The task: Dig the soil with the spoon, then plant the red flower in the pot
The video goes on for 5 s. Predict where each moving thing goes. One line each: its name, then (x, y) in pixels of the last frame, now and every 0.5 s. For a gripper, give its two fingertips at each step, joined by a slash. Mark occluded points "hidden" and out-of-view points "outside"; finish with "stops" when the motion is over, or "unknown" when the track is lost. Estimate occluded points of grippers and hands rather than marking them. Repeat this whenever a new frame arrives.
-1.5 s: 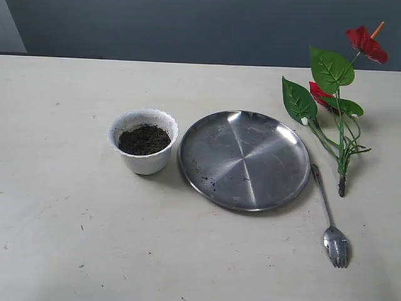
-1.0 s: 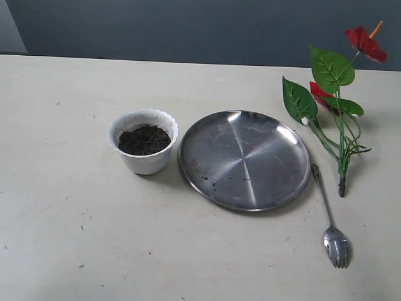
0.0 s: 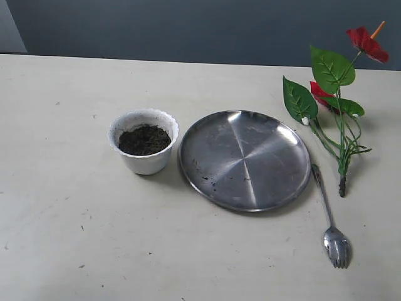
metal spork spoon: (331, 221) (331, 221) (331, 221) (331, 221) (331, 221) (333, 223) (335, 226) (337, 228) (316, 161) (238, 81) (196, 93)
robot's right gripper: outside outside (321, 189)/(321, 189) (326, 184)/(326, 184) (328, 184)/(328, 184) (316, 186)/(339, 184) (315, 208)/(331, 206) (321, 208)/(324, 207) (330, 160)/(333, 160) (213, 64)/(215, 64) (133, 83)/(135, 83)

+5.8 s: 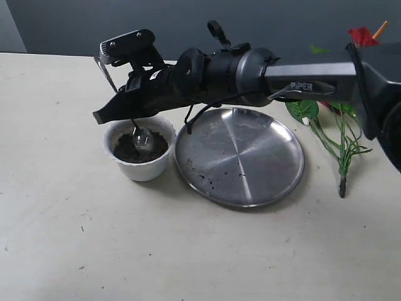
metal spork spoon: (127, 113) (148, 98) (169, 84) (190, 69) (261, 123) (253, 150) (250, 163) stops
red flower with green leaves: (335, 103) (335, 103) (335, 103) (335, 103) (335, 103) (335, 103) (335, 103) (335, 103) (336, 104) (333, 103) (306, 9)
white pot with soil: (140, 147) (143, 149) (146, 151) (148, 153) stops
robot's right gripper: (121, 104)/(123, 103) (117, 90)/(119, 89) (118, 103)/(120, 102) (178, 56)/(180, 55) (247, 102)/(249, 102) (241, 140)/(243, 140) (247, 135)/(263, 130) (349, 104)/(366, 102) (333, 100)/(349, 99) (336, 108)/(336, 108) (308, 1)/(309, 1)

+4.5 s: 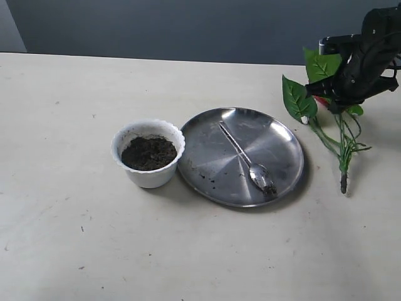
red flower with green leaves: (333, 103) (306, 9) (189, 29) (103, 43) (85, 34) (97, 8) (92, 6) (91, 4) (125, 7) (135, 25) (130, 55)
robot's right gripper: (336, 108)/(336, 108) (308, 1)/(309, 1) (153, 5)/(154, 5) (97, 42)/(97, 42) (103, 38)/(103, 38) outside outside outside (120, 16)/(120, 15) outside (121, 46)/(122, 45)

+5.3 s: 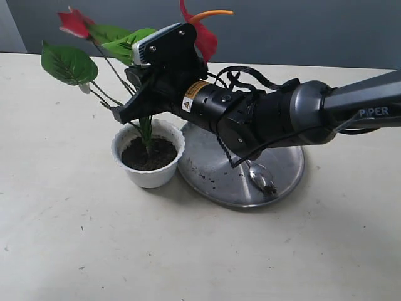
red flower with green leaves: (128, 71) (125, 71) (122, 74) (119, 77) (123, 77) (107, 75) (87, 77) (68, 81) stops
robot's right gripper: (130, 79)/(131, 79) (132, 79)/(132, 79) (129, 83)/(130, 83) (128, 86)/(128, 86) (132, 87)/(133, 87) (134, 91)/(135, 90) (141, 118)/(160, 107) (157, 119)/(171, 112) (240, 83)/(240, 83) (385, 37)/(386, 37) outside

